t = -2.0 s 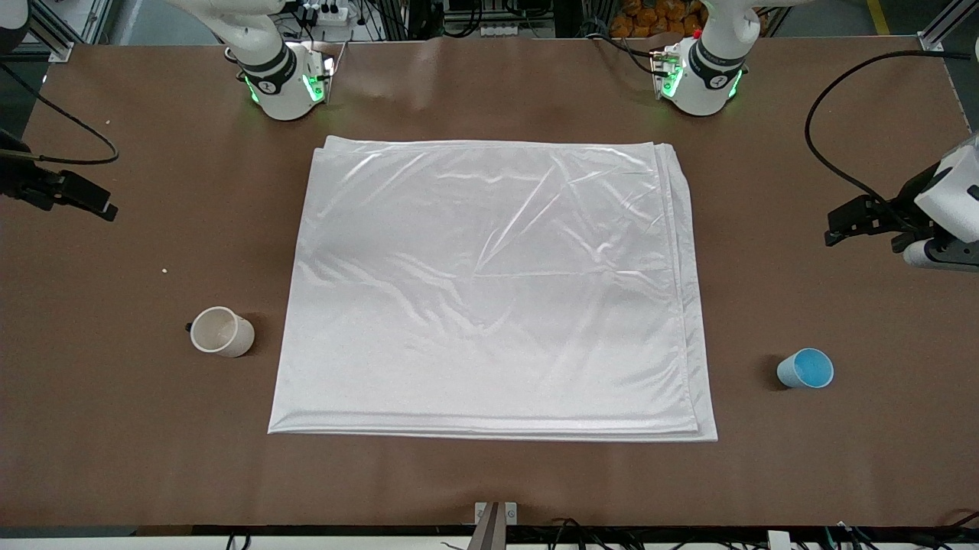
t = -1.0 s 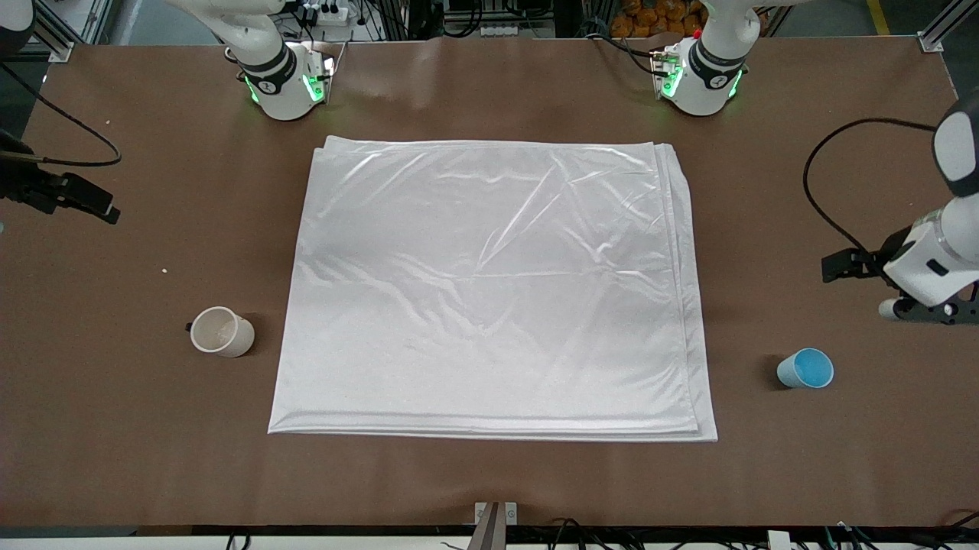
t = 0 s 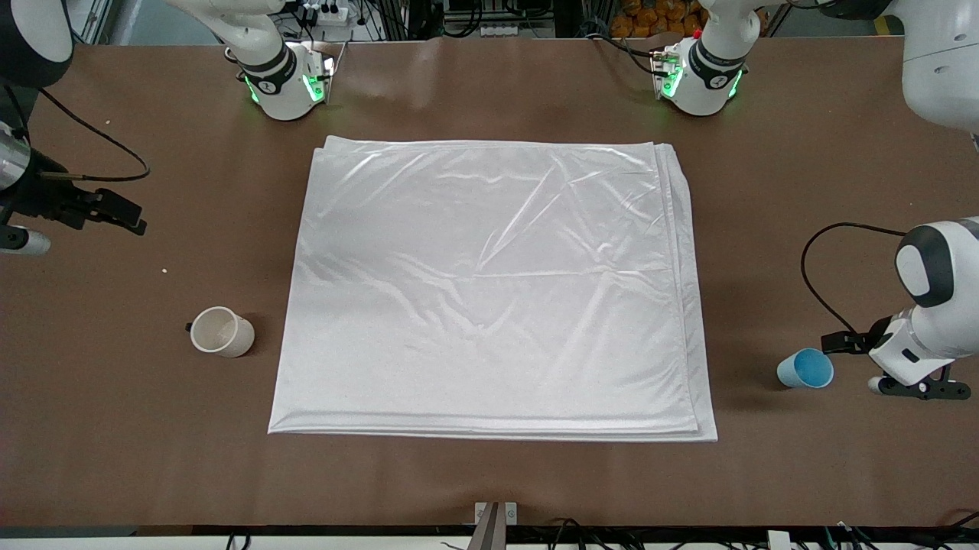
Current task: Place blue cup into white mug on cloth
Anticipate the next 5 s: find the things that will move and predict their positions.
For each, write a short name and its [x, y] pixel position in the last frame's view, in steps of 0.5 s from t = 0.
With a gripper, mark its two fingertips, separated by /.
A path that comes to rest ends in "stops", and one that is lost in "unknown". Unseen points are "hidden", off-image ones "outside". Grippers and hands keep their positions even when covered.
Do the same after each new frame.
blue cup: [805, 368] [805, 368] [805, 368] [802, 366] [800, 366] [803, 365] [815, 370] [813, 365] [800, 358] [780, 356] [766, 353]
robot's left gripper: [826, 351]/[876, 354] [818, 363]/[866, 365] [802, 364]/[847, 367] [793, 364]/[837, 367] [795, 370]/[838, 372] [805, 373]/[821, 374] [822, 379]/[824, 379] [821, 370]/[823, 370] [806, 364]/[808, 364] [785, 361]/[787, 361] [771, 356]/[773, 356]
robot's right gripper: [85, 224]/[141, 229] [119, 258]/[172, 252] [141, 290]/[185, 266] [158, 316]/[191, 281] [167, 342]/[188, 301] [174, 362]/[182, 320] [174, 356]/[181, 315] [188, 352]/[193, 312] [200, 342]/[203, 317] [193, 339]/[195, 331] [195, 352]/[196, 343]

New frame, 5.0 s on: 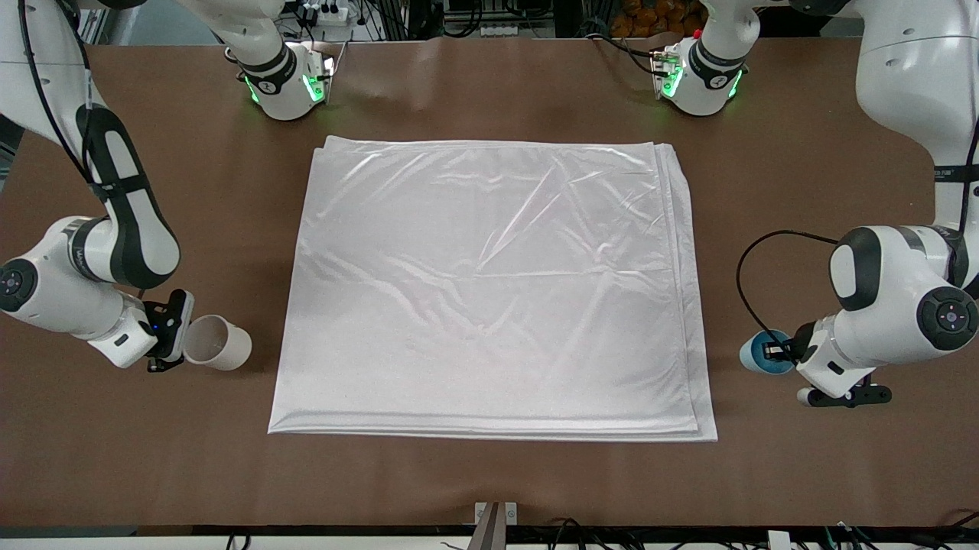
white mug: [217, 342] [301, 333] [367, 315] [430, 297] [480, 283] stops
blue cup: [766, 353] [763, 353] [724, 346] [681, 339] [637, 330] [588, 312] [530, 286] [488, 274] [472, 271] [474, 275] [476, 280]
robot's left gripper: [771, 356]/[773, 356] [767, 355]/[769, 355] [753, 354]/[755, 354] [705, 348]/[707, 347] [642, 331]/[644, 330] [600, 314]/[602, 313] [541, 287]/[543, 286] [489, 275]/[492, 275] [487, 274]/[489, 273] [487, 278]/[489, 278] [482, 281]/[494, 278]
robot's right gripper: [195, 352]/[196, 343] [278, 341]/[280, 332] [367, 317]/[369, 308] [417, 295]/[420, 287] [450, 280]/[452, 273] [439, 300]/[451, 274] [368, 301]/[396, 264] [229, 250]/[276, 216] [125, 220]/[184, 194] [79, 214]/[140, 196] [78, 222]/[138, 219]

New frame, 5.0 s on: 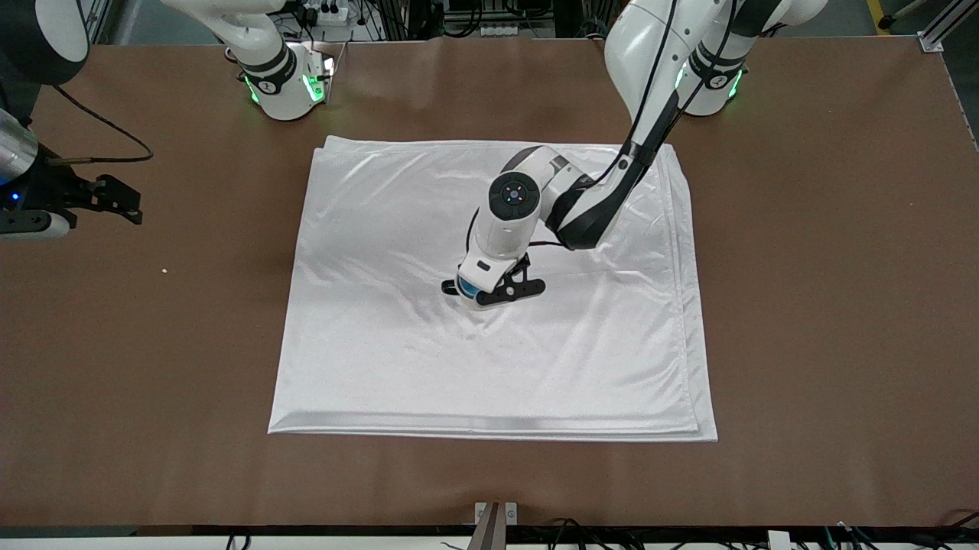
robot's left gripper: [482, 281]/[494, 278] [466, 283]/[507, 275] [484, 302]/[526, 293] [555, 346]/[598, 335] [633, 355]/[678, 347] [711, 331]/[759, 330] [734, 284]/[783, 284] [777, 240]/[831, 239] [812, 223]/[870, 220] [821, 221]/[882, 221] [830, 221]/[897, 222]
robot's right gripper: [78, 222]/[138, 219] [73, 232]/[132, 233] [74, 233]/[132, 233] [73, 233]/[132, 234] [73, 233]/[132, 234] [73, 233]/[132, 234] [68, 239]/[128, 240] [61, 241]/[122, 241] stops

